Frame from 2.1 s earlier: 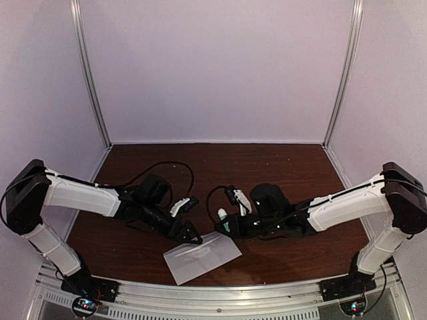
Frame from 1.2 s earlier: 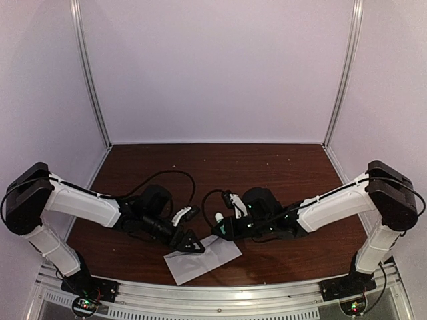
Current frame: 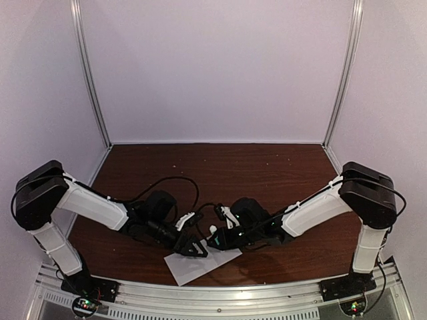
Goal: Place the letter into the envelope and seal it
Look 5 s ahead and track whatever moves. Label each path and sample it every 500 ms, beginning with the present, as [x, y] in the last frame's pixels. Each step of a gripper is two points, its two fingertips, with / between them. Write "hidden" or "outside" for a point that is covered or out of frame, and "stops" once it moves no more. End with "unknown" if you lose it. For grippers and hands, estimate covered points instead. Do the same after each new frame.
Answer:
white envelope: [202, 257] [203, 257] [203, 257] [204, 257] [206, 258] [207, 258] [210, 257] stops
green and white glue stick: [217, 238] [217, 238] [217, 238] [217, 237] [216, 237] [216, 237] [217, 235] [218, 235] [218, 235] [229, 214] [239, 195]
robot's left gripper: [197, 253]/[207, 255] [207, 251]/[216, 253] [206, 252]/[215, 255] [197, 257]/[206, 260] [208, 257]/[216, 260] [201, 258]/[210, 261] [202, 258]/[211, 261] [212, 251]/[222, 254] [213, 250]/[223, 253] [194, 235]/[207, 241] [189, 190]/[204, 195]
robot's right gripper: [208, 243]/[213, 243] [208, 243]/[213, 243] [209, 243]/[213, 243] [208, 242]/[212, 242] [208, 242]/[212, 242] [208, 241]/[212, 241] [208, 241]/[212, 241] [208, 240]/[213, 240] [208, 240]/[213, 240] [216, 221]/[220, 221] [234, 194]/[237, 194]

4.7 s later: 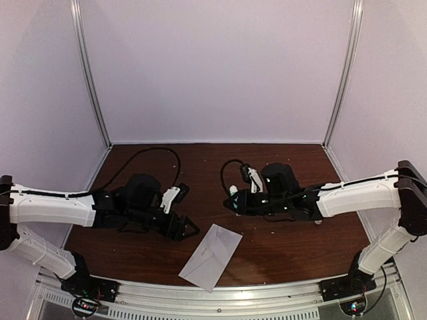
green and white glue stick: [236, 201] [241, 189] [235, 189] [231, 189] [231, 189] [231, 187] [231, 182] [229, 180] [227, 177] [226, 171] [224, 165]
robot's left gripper: [185, 225]/[199, 231] [202, 164]/[213, 167] [221, 165]/[229, 167] [228, 172]/[232, 173] [231, 176]/[234, 177] [232, 175]/[234, 176] [229, 170]/[231, 170] [226, 166]/[228, 166] [224, 167]/[230, 167] [226, 165]/[229, 166] [223, 157]/[226, 157]
robot's right gripper: [224, 203]/[229, 204] [230, 189]/[232, 188] [219, 196]/[220, 193] [216, 193]/[217, 191] [216, 193]/[218, 191] [217, 191]/[218, 188] [225, 197]/[228, 191] [231, 197]/[232, 194] [230, 194]/[231, 192] [227, 189]/[228, 187] [227, 178]/[230, 177]

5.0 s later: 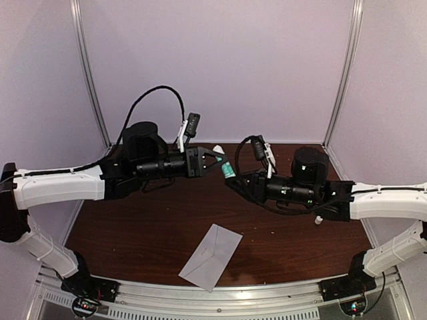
green and white glue stick: [225, 165] [215, 153] [207, 145] [206, 154] [207, 159] [207, 164] [207, 165] [207, 163] [204, 155] [199, 148] [197, 149]
robot's left gripper: [223, 159]/[226, 158] [212, 139]/[215, 138] [207, 141]/[210, 140] [204, 147]/[206, 148] [209, 152]/[209, 155] [211, 158]/[209, 161] [210, 158]/[208, 162] [210, 158]/[208, 161] [207, 147]/[207, 150] [200, 143]/[202, 145] [199, 148]/[202, 149]
robot's right gripper: [227, 180]/[230, 178] [215, 157]/[221, 156] [206, 156]/[221, 153] [219, 153]/[241, 148] [222, 164]/[228, 159] [208, 181]/[207, 177] [208, 181]/[206, 179] [208, 181]/[207, 179] [205, 165]/[208, 164] [197, 159]/[203, 157] [198, 165]/[214, 161]

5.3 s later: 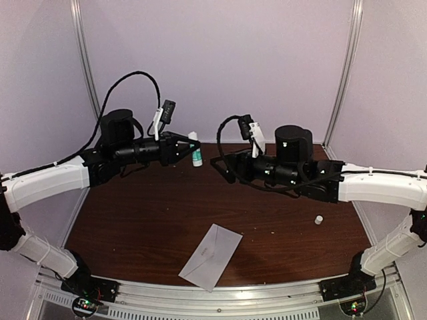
green and white glue stick: [195, 149] [196, 157] [192, 159] [192, 159] [192, 159] [195, 149] [193, 140] [191, 143] [187, 145] [188, 152] [187, 152]
robot's left gripper: [197, 143]/[199, 145] [200, 151]/[199, 154] [197, 150]/[193, 154] [197, 150]/[193, 154] [197, 150]/[193, 154] [199, 140]/[199, 143] [193, 135]/[196, 136] [193, 142]/[196, 143] [192, 137]/[193, 139] [192, 142]/[189, 147] [191, 143]/[187, 147]
robot's right gripper: [211, 161]/[229, 156] [204, 172]/[205, 164] [195, 178]/[194, 173] [193, 178]/[191, 174] [192, 178]/[191, 174] [197, 161]/[200, 158] [193, 153]/[199, 151] [192, 157]/[205, 154] [201, 160]/[212, 153] [192, 168]/[192, 159] [187, 171]/[187, 167]

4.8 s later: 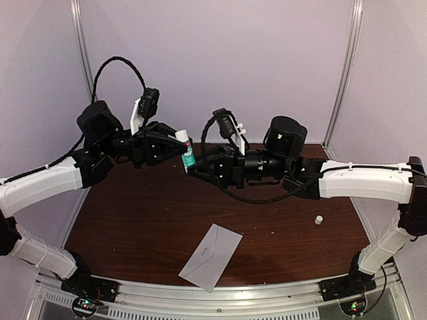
green and white glue stick: [187, 152] [189, 153] [194, 144] [194, 145] [193, 150] [190, 148] [184, 147] [185, 144] [186, 140] [186, 141] [185, 144]
robot's left gripper: [191, 142]/[187, 147] [192, 144]/[188, 148] [198, 138]/[198, 141] [194, 141]/[196, 142] [192, 145]/[195, 146] [192, 141]/[192, 143] [187, 137]/[184, 141] [186, 137]/[183, 141] [188, 134]/[187, 136] [186, 136]/[188, 137] [186, 139]/[188, 140]
robot's right gripper: [188, 171]/[187, 165] [188, 171]/[188, 168] [198, 159]/[202, 156] [194, 158]/[200, 156] [193, 158]/[213, 153] [198, 149]/[208, 139] [185, 167]/[188, 161] [185, 163]/[186, 160] [189, 154]/[193, 152] [186, 154]/[192, 152] [189, 169]/[211, 161]

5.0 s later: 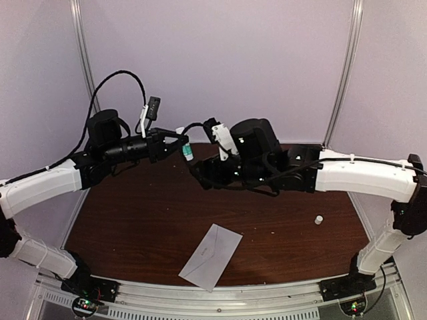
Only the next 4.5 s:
green and white glue stick: [185, 144] [185, 147] [187, 153] [188, 157] [188, 154] [188, 149] [190, 147] [183, 141] [160, 136] [157, 135]
robot's left gripper: [185, 137]/[187, 139] [188, 141]/[187, 145] [191, 145]/[189, 149] [193, 148]/[190, 151] [195, 147]/[191, 153] [200, 150]/[197, 156] [199, 148]/[198, 152] [189, 139]/[190, 141] [165, 140]/[168, 140] [161, 136]/[164, 136]
robot's right gripper: [191, 169]/[213, 160] [214, 154]/[227, 143] [185, 179]/[192, 171] [184, 174]/[188, 169] [184, 172]/[187, 169] [185, 167]/[188, 164] [186, 164]/[190, 161] [224, 156]/[246, 151] [299, 188]/[323, 193] [312, 209]/[327, 212]

